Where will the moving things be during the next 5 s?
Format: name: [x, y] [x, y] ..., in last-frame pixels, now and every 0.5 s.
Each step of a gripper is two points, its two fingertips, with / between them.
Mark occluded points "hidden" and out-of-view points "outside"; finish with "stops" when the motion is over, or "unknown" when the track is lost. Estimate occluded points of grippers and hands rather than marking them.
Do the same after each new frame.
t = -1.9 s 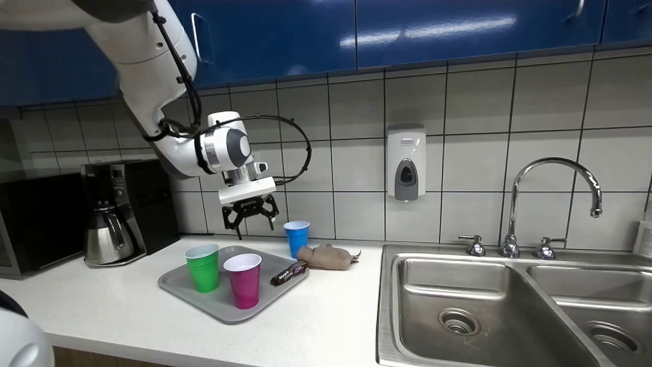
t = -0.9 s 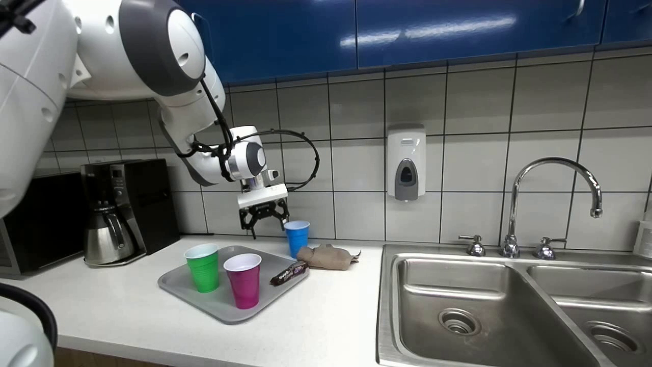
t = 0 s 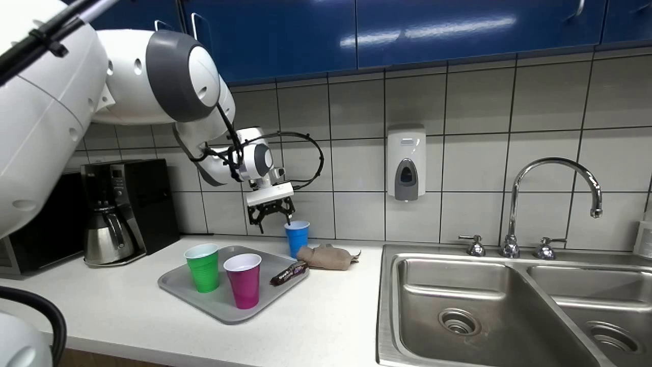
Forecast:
blue plastic cup: [297, 239] [297, 239] [297, 239] [297, 239] [298, 239] [300, 238] [300, 235] [300, 234] [297, 233] [289, 235] [280, 239]
gripper: [288, 224]/[264, 233] [290, 226]/[267, 234] [292, 230]/[270, 237] [288, 234]/[280, 236] [287, 233]/[286, 233] [289, 233]/[288, 233] [289, 231]/[288, 231] [290, 229]/[289, 229] [288, 227]/[287, 227] [282, 229]/[281, 230] [271, 232]/[269, 233]

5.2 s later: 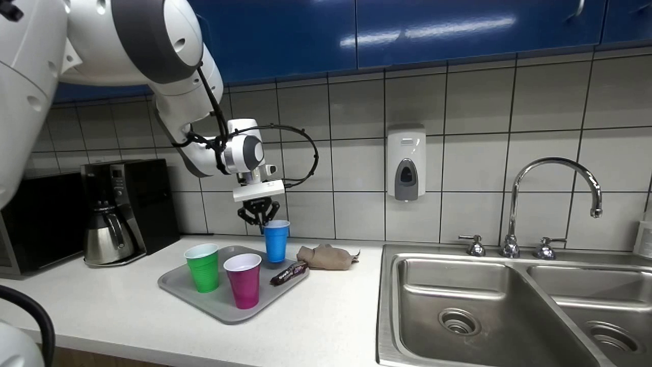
blue plastic cup: [276, 241] [264, 244] [260, 245] [259, 246] [259, 246] [259, 246] [256, 256] [256, 257] [255, 258] stops
gripper: [265, 233]/[264, 233] [252, 236]/[251, 237] [248, 237]/[247, 238] [247, 239]/[246, 240] [247, 239]/[246, 240] [246, 239]/[245, 240] [245, 252]/[243, 252] [245, 254]/[243, 254] [252, 261]/[237, 266] [259, 258]/[230, 268] [259, 256]/[231, 267]

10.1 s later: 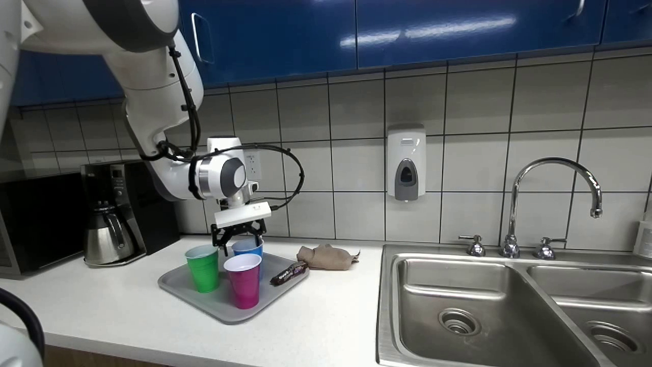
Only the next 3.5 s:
gripper: [256, 246]/[228, 255] [254, 238]/[226, 247] [248, 230]/[220, 239] [250, 226]/[220, 236] [249, 226]/[219, 236] [254, 225]/[222, 236] [263, 231]/[228, 243] [262, 238]/[225, 249]

